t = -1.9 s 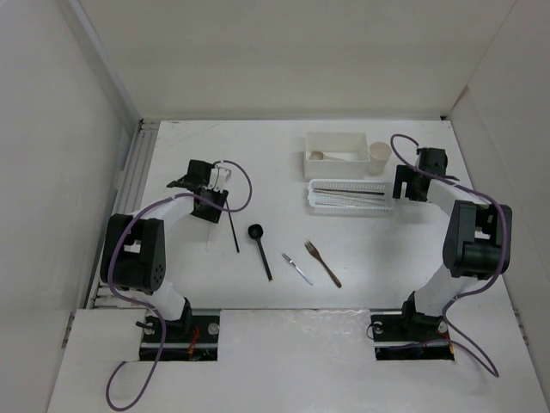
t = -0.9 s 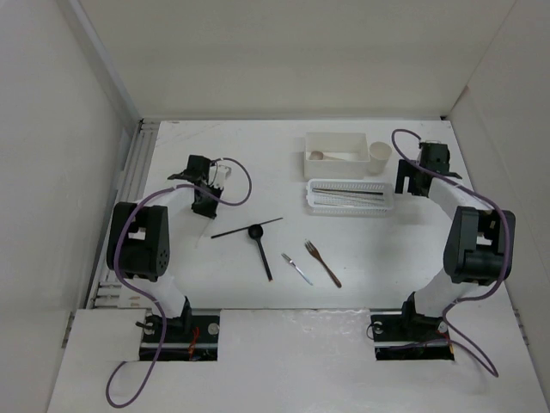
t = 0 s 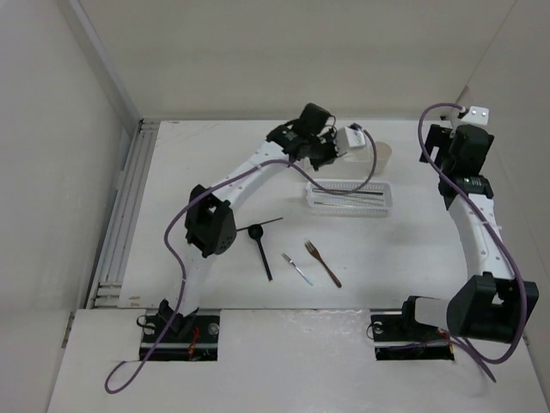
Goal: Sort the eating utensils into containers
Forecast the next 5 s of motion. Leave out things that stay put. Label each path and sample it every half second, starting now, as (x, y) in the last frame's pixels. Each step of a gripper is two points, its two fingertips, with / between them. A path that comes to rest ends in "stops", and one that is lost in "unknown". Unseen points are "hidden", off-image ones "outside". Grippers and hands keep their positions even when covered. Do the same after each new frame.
white chopstick: (323, 168) (344, 188) (346, 196) (347, 199) (347, 199) (347, 199) (347, 199) hidden (347, 199) stops
black spoon: (260, 251) (260, 251) (260, 251) (260, 251) (260, 251) (260, 251) (260, 251) (268, 208) (303, 145) (331, 135) hidden
robot's left gripper: (332, 160)/(332, 161) (350, 179)/(350, 181) (344, 179)/(346, 198) (261, 152)/(271, 168) (167, 187)/(185, 190) (143, 179)/(163, 176) (153, 185)/(172, 181) (159, 188)/(178, 185) (151, 194)/(169, 189) (155, 196)/(173, 192) (160, 195)/(180, 193)
robot's right gripper: (433, 147)/(467, 154) (447, 144)/(482, 156) (442, 144)/(477, 155) (420, 144)/(455, 149) (293, 202)/(315, 181) (254, 254)/(272, 232) (258, 266)/(266, 257) (266, 252)/(266, 252) (337, 107)/(337, 107) (328, 144)/(328, 144) (342, 152)/(342, 141)

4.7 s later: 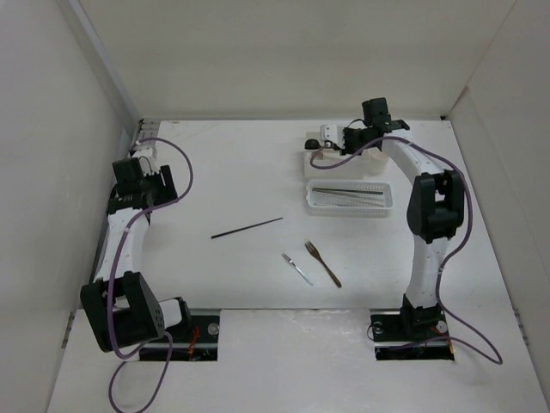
black chopstick: (247, 228) (247, 228) (247, 228) (247, 227) (244, 216) (270, 196) (334, 186) (347, 196) (348, 206) (348, 206) hidden
robot's left gripper: (156, 196)/(175, 193) (197, 188)/(217, 199) (244, 211)/(252, 229) (236, 225)/(241, 237) (235, 225)/(236, 226) (264, 170)/(265, 172) (330, 183)/(331, 185) (347, 191)/(347, 193) (340, 176)/(343, 201) (279, 126)/(299, 142) (205, 145)/(230, 149)
robot's right gripper: (336, 148)/(336, 148) (339, 154)/(342, 126) (352, 116)/(372, 85) (359, 133)/(381, 104) (367, 127)/(394, 99) (384, 117)/(418, 96) (405, 122)/(444, 113) (416, 127)/(459, 119) (414, 128)/(456, 120) (390, 131)/(424, 123) (313, 253)/(334, 237)

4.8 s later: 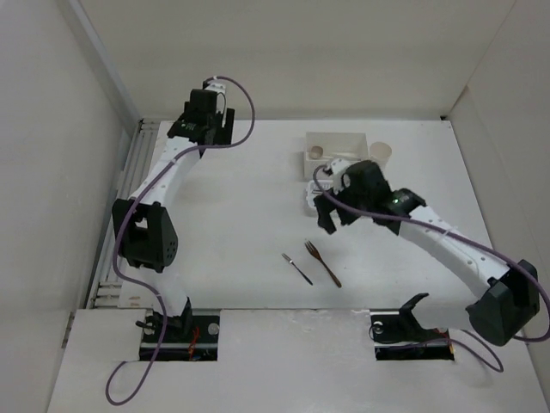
brown wooden fork: (323, 263) (323, 263) (319, 265) (339, 195) (373, 133) (388, 119) (386, 120) (387, 123) (382, 143) stops
robot's left gripper: (200, 133)/(225, 137) (197, 144)/(222, 146) (192, 145)/(218, 146) (190, 145)/(217, 147) (180, 144)/(206, 145) (174, 152)/(199, 153) (170, 150)/(196, 152) (170, 150)/(195, 153) (170, 150)/(195, 152) (171, 149)/(197, 151) (172, 144)/(199, 145)
robot's right gripper: (319, 223)/(342, 207) (322, 273)/(338, 264) (321, 269)/(322, 269) (321, 237)/(321, 237) (376, 127)/(376, 127) (387, 121)/(387, 121) (385, 124)/(385, 124) (384, 127)/(386, 127) (378, 126)/(397, 123) (318, 128)/(345, 110) (295, 260)/(306, 244)

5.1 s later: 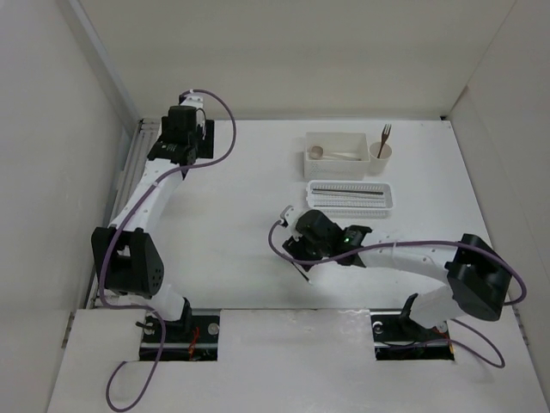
small silver fork: (297, 269) (297, 269) (295, 270) hidden (375, 102) (384, 125) (384, 120) (385, 129) (377, 150) stops
robot's left gripper: (177, 145)/(204, 147) (175, 143)/(202, 145) (174, 144)/(202, 146) (174, 146)/(202, 147) (157, 147)/(185, 147) (149, 156)/(175, 156) (150, 154)/(176, 153) (150, 154)/(176, 153) (149, 154)/(175, 153) (146, 152)/(173, 151) (117, 152)/(145, 145)
robot's right gripper: (295, 261)/(306, 247) (293, 270)/(303, 259) (292, 265)/(292, 265) (293, 231)/(293, 231) (372, 99)/(372, 99) (384, 120)/(384, 120) (385, 114)/(385, 114) (386, 120)/(386, 120) (381, 122)/(398, 122) (455, 91)/(490, 103) (504, 160)/(532, 183)

